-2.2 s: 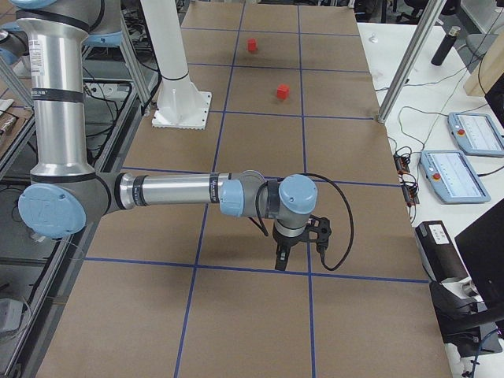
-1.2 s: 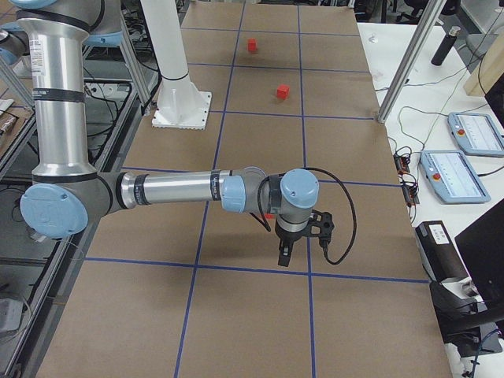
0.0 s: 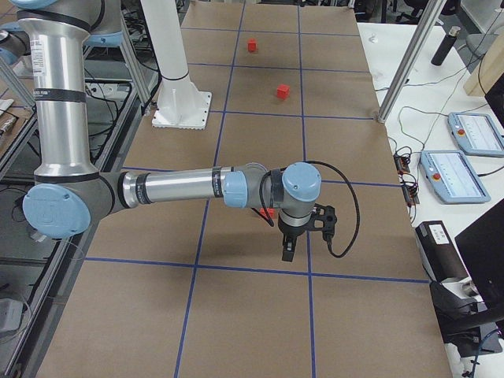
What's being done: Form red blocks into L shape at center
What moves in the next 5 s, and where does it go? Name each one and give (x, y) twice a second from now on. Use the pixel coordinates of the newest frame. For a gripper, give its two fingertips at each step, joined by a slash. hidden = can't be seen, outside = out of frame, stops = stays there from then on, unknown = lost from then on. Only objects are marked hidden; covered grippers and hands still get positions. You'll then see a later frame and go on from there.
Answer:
robot's left gripper: (298, 4)/(301, 8) (291, 15)/(293, 21) (271, 16)/(271, 24) (257, 20)/(260, 27) (253, 33)/(254, 41) (253, 36)/(253, 45) stops

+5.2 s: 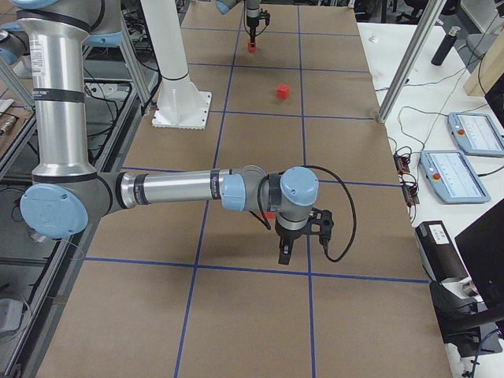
red block: (252, 46) (252, 42) (260, 48) (268, 55) (273, 70) (276, 87) (279, 102) (281, 108) (284, 113) (286, 115) (287, 115)
robot's left gripper: (252, 41)/(252, 48) (252, 41)/(252, 45) (268, 43)/(268, 48) (272, 52)/(272, 58) (274, 60)/(273, 66) (277, 82)/(276, 88) (280, 100)/(280, 107) (283, 105)/(283, 112) (287, 109)/(286, 116) (288, 110)/(288, 117) (289, 106)/(289, 117)
robot's right gripper: (287, 232)/(283, 259) (288, 231)/(284, 258) (289, 230)/(286, 257) (289, 229)/(286, 257) (289, 230)/(286, 257) (291, 227)/(289, 254) (293, 224)/(291, 251) (293, 224)/(291, 251) (293, 224)/(291, 251) (293, 223)/(291, 250) (297, 219)/(296, 246)

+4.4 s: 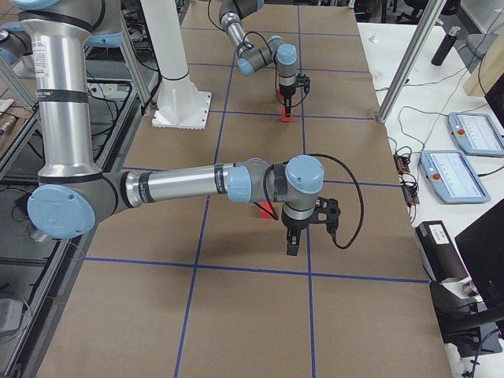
red block: (267, 209) (267, 209) (267, 209) (267, 209) (267, 209) (267, 209) (267, 210) (267, 210) (267, 210) (268, 205) (269, 190)
robot's left gripper: (288, 110)/(288, 117) (288, 108)/(288, 117) (298, 93)/(299, 104) (303, 76)/(306, 86) (304, 74)/(307, 83) (305, 72)/(308, 82) (306, 71)/(309, 81) (306, 71)/(309, 81) (306, 71)/(309, 81) (307, 71)/(310, 80) (298, 63)/(299, 72)
robot's right gripper: (293, 223)/(291, 250) (295, 222)/(293, 249) (304, 213)/(302, 239) (296, 196)/(295, 219) (284, 190)/(286, 212) (275, 191)/(278, 212) (271, 194)/(274, 214) (268, 198)/(271, 218) (267, 199)/(270, 218) (266, 203)/(268, 215) (272, 185)/(274, 197)

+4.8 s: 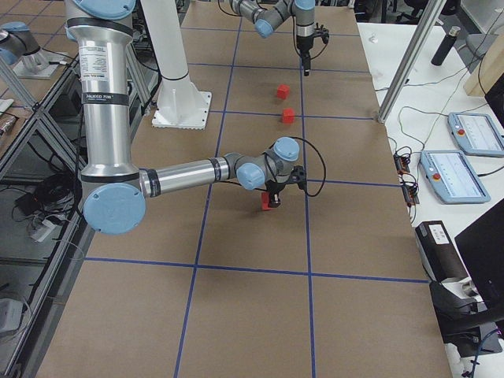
red block: (269, 201) (269, 169) (270, 138) (270, 120) (269, 115) (268, 110) (273, 111) (279, 113) stops
robot's left gripper: (303, 66)/(305, 76) (292, 61)/(293, 71) (291, 63)/(291, 73) (292, 64)/(292, 73) stops
robot's right gripper: (269, 194)/(270, 205) (280, 160)/(282, 170) (279, 127)/(279, 137) (263, 114)/(264, 122) (265, 109)/(265, 116) (268, 107)/(268, 114) (274, 110)/(274, 117) (281, 111)/(281, 118) stops

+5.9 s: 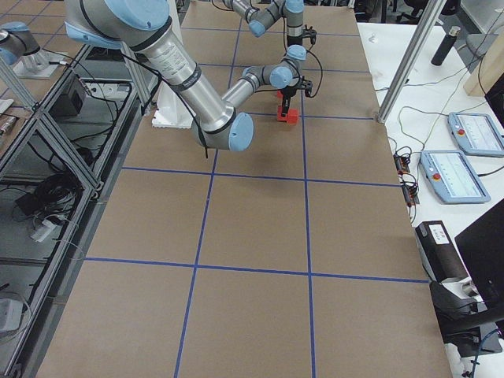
robot's left gripper: (294, 63)/(295, 72) (294, 63)/(294, 73) (294, 63)/(294, 73) (294, 63)/(295, 73) (294, 63)/(295, 73) (294, 64)/(295, 73) (288, 69)/(290, 79) (282, 77)/(283, 86) (285, 78)/(281, 88) (284, 80)/(280, 90) (284, 85)/(279, 95)
robot's right gripper: (283, 110)/(283, 117) (283, 110)/(283, 117) (284, 110)/(283, 117) (284, 110)/(283, 117) (284, 108)/(283, 118) (290, 101)/(289, 113) (299, 98)/(298, 112) (307, 108)/(306, 124) (308, 113)/(308, 128) (308, 116)/(308, 131) (309, 118)/(309, 133)

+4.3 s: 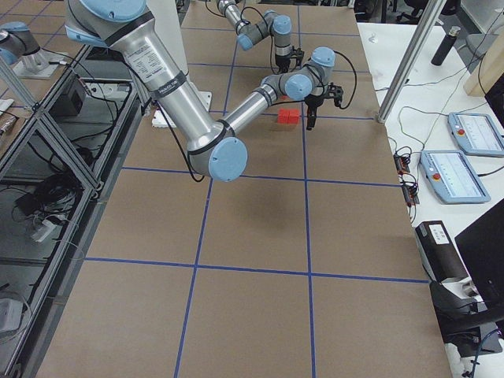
red block: hidden hidden hidden hidden (287, 82) (294, 80) (298, 79) hidden hidden hidden hidden
robot's left gripper: (285, 79)/(281, 89) (283, 82)/(279, 92) (284, 87)/(280, 97) (284, 89)/(282, 95) (285, 80)/(287, 85) (292, 80)/(298, 84) (295, 85)/(304, 87) (293, 96)/(303, 97) (290, 102)/(299, 103) (289, 105)/(299, 107) (287, 107)/(296, 109)
robot's right gripper: (309, 114)/(308, 130) (309, 117)/(309, 132) (309, 118)/(309, 133) (309, 119)/(309, 134) (308, 122)/(308, 137) (308, 124)/(308, 139) (308, 126)/(307, 141) (307, 128)/(307, 143) stops

